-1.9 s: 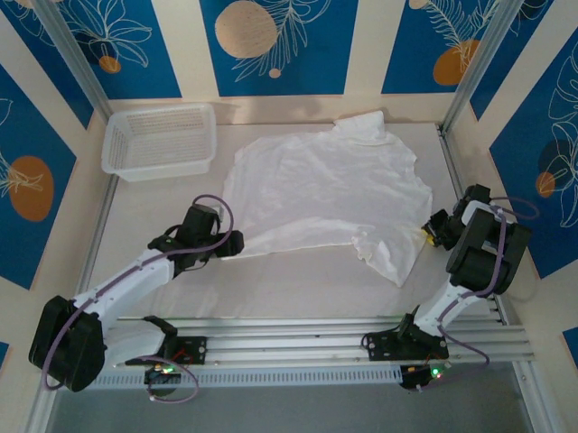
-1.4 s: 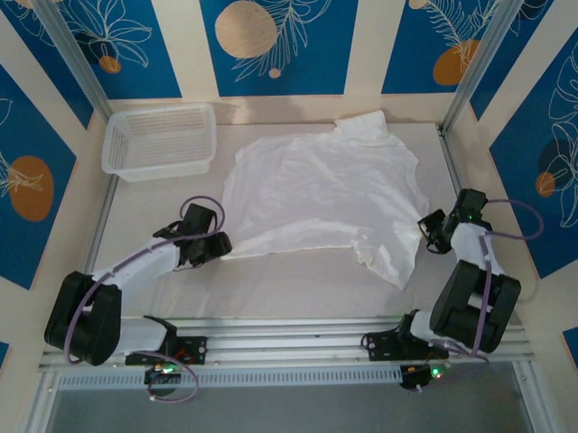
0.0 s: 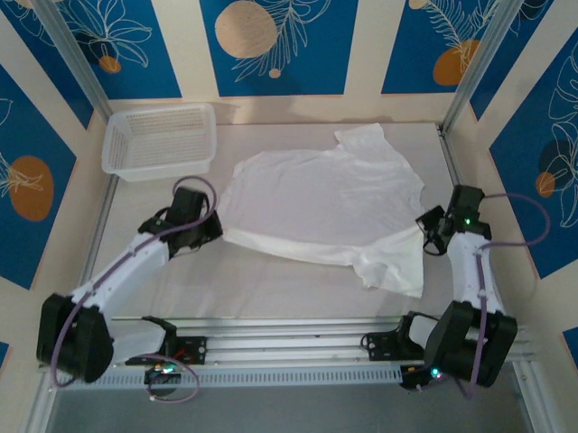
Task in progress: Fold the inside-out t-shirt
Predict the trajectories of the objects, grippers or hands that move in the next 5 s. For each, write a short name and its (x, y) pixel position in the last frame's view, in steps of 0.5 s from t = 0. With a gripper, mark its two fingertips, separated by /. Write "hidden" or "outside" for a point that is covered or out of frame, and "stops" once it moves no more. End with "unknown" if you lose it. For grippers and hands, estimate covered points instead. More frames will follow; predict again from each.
white t-shirt: (331, 207) (331, 193) (331, 193) (331, 193) (331, 193) (327, 189) (327, 189) (327, 193) (326, 205) (325, 219) (325, 225)
robot's left gripper: (217, 229)/(217, 229) (214, 212)/(214, 212) (215, 219)/(218, 218) (202, 201)/(217, 195) (205, 211)/(221, 206) (208, 214)/(224, 209) (240, 193)/(240, 193) (240, 213)/(240, 213) (231, 242)/(231, 242) (223, 227)/(240, 223) (219, 195)/(235, 192)
robot's right gripper: (427, 228)/(428, 228) (424, 206)/(425, 206) (418, 205)/(423, 212) (416, 236)/(423, 248) (401, 245)/(403, 248) (395, 174)/(397, 177) (405, 196)/(406, 196) (401, 219)/(401, 219) (408, 245)/(408, 246) (395, 192)/(402, 195) (382, 167)/(395, 168)

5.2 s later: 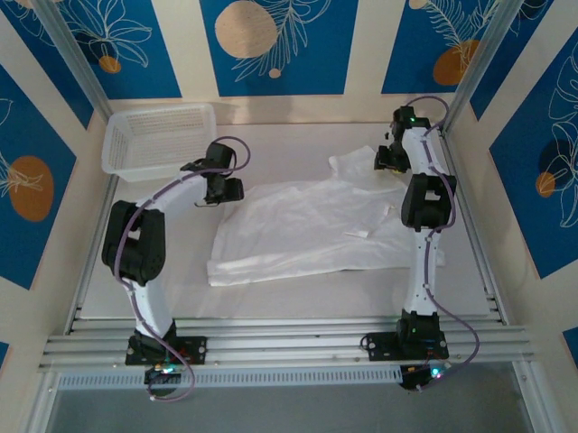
robot's left gripper: (219, 196)/(236, 194) (221, 191)/(238, 188) (223, 191)/(240, 187) (224, 191)/(241, 187) (230, 187)/(240, 185) (234, 195)/(241, 195) (232, 194)/(232, 194) (222, 171)/(222, 171) (220, 170)/(220, 170) (215, 181)/(215, 181) (214, 201)/(214, 201)
robot's right gripper: (380, 169)/(392, 170) (380, 173)/(394, 175) (382, 172)/(392, 173) (385, 172)/(387, 173) (387, 166)/(387, 166) (392, 169)/(393, 170) (405, 168)/(406, 169) (410, 169)/(410, 169) (411, 170)/(411, 171) (416, 180)/(416, 181) (420, 193)/(420, 194)

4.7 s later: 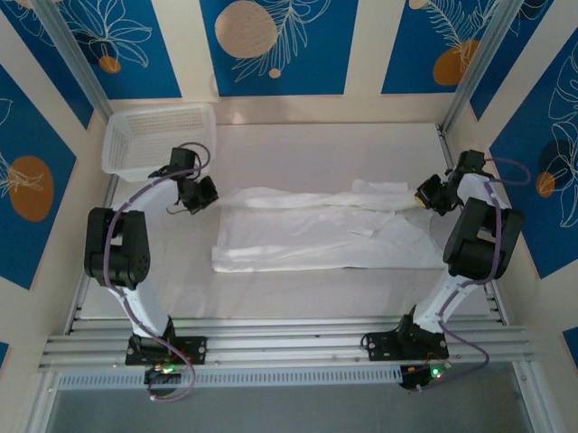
robot's left gripper: (214, 199)/(214, 199) (212, 203)/(212, 203) (208, 224)/(216, 219) (226, 212)/(237, 208) (225, 214)/(236, 210) (222, 217)/(234, 213) (222, 218)/(234, 214) (224, 216)/(236, 212) (225, 216)/(237, 212) (225, 216)/(237, 211) (252, 219)/(252, 219)
robot's right gripper: (417, 197)/(418, 198) (424, 196)/(424, 196) (418, 205)/(425, 216) (403, 178)/(417, 185) (403, 187)/(413, 192) (403, 191)/(410, 194) (410, 183)/(410, 183) (407, 221)/(417, 232) (366, 195)/(380, 204) (358, 211)/(364, 215) (375, 213)/(378, 217)

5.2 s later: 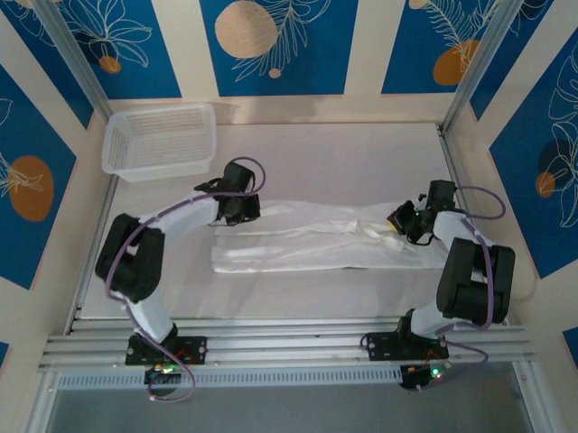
white t-shirt: (328, 236) (324, 233) (306, 233) (285, 240) (285, 240) (286, 237) (287, 227) stops
robot's left gripper: (253, 215)/(253, 215) (267, 195)/(267, 195) (286, 162)/(286, 162) (269, 165)/(269, 165) (249, 183)/(249, 183) (278, 157)/(278, 157) (302, 147)/(304, 146) (262, 131)/(276, 126) (228, 237)/(244, 231) (238, 287)/(254, 279) (249, 291)/(259, 285)
robot's right gripper: (388, 220)/(389, 221) (383, 235)/(384, 236) (330, 264)/(331, 264) (319, 247)/(319, 247) (321, 260)/(321, 260) (308, 271)/(309, 271) (279, 257)/(280, 257) (329, 248)/(337, 252) (314, 281)/(325, 285) (322, 272)/(335, 278) (317, 285)/(319, 286)

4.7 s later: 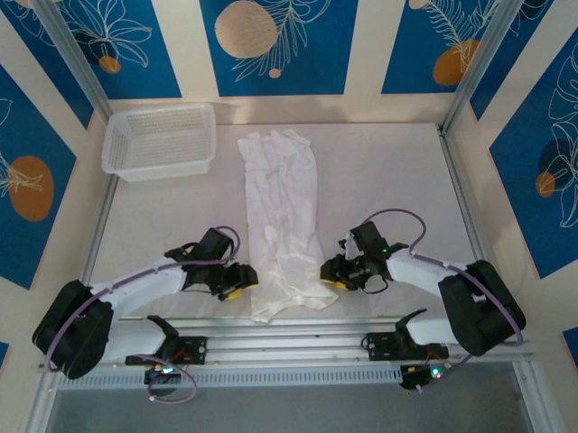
white t-shirt: (285, 226) (284, 227) (284, 227) (284, 227) (284, 227) (285, 219) (285, 205) (284, 184) (283, 176) stops
robot's left gripper: (241, 292)/(256, 285) (253, 290)/(260, 286) (243, 294)/(254, 289) (245, 294)/(254, 290) (252, 289)/(259, 286) (256, 289)/(256, 289) (256, 224)/(256, 224) (253, 166)/(253, 166) (234, 160)/(247, 151) (250, 208)/(265, 204) (250, 216)/(265, 211)
robot's right gripper: (320, 278)/(331, 283) (317, 284)/(318, 284) (318, 282)/(318, 283) (319, 282)/(319, 282) (319, 282)/(319, 282) (326, 287)/(326, 287) (320, 225)/(320, 225) (308, 154)/(309, 155) (316, 129)/(330, 134) (335, 192)/(349, 199) (332, 207)/(346, 217)

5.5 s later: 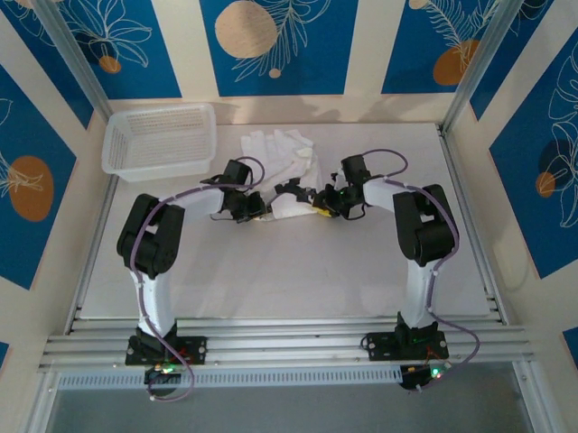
white t-shirt: (283, 175) (297, 212) (309, 234) (308, 231) (308, 227) stops
robot's left gripper: (261, 214)/(264, 213) (258, 250)/(262, 248) (261, 251)/(276, 245) (281, 251)/(290, 247) (289, 231)/(289, 231) (268, 194)/(271, 192) (246, 182)/(260, 174) (261, 198)/(276, 192) (275, 199)/(279, 197) (278, 198)/(278, 197) (279, 197)/(279, 196)
robot's right gripper: (314, 206)/(319, 209) (332, 249)/(335, 250) (342, 231)/(357, 240) (340, 227)/(349, 233) (334, 209)/(334, 209) (327, 178)/(331, 182) (330, 161)/(344, 167) (324, 182)/(339, 187) (323, 186)/(335, 190) (328, 189)/(344, 194) (326, 188)/(332, 191)

